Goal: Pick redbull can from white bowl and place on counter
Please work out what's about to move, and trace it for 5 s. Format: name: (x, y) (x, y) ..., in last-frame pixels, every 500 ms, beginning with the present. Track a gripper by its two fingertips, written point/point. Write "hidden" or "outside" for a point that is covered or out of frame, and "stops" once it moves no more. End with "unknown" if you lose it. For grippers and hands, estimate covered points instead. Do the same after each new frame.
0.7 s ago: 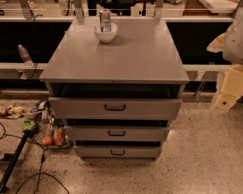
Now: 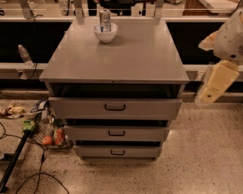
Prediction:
silver and blue Red Bull can: (106, 23) (106, 23) (106, 23) (106, 23) (106, 23) (106, 23) (106, 23) (106, 23) (107, 22) (108, 20) (110, 17)
robot gripper with yellow fingers: (199, 103)/(200, 46) (162, 88)/(174, 45) (141, 73)/(160, 40) (127, 58)/(151, 33) (118, 50)/(145, 28) (108, 39)/(133, 22) (99, 29)/(122, 16) (92, 25)/(109, 12) (97, 22)/(107, 12) (101, 17)/(108, 11) (103, 14)/(111, 8)

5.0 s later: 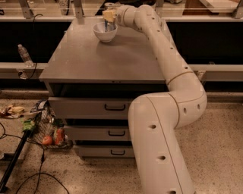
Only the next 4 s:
silver and blue Red Bull can: (110, 17) (128, 6) (135, 12) (136, 25) (137, 39) (134, 43) (132, 48) stops
white bowl: (105, 32) (111, 31) stops
robot gripper with yellow fingers: (103, 14)/(111, 8) (124, 4)/(130, 2) (130, 9)/(137, 7) (130, 22)/(137, 18) (130, 35)/(137, 29) (127, 42)/(135, 34) (124, 48)/(133, 40) (129, 55)/(150, 41) (135, 61)/(166, 41)

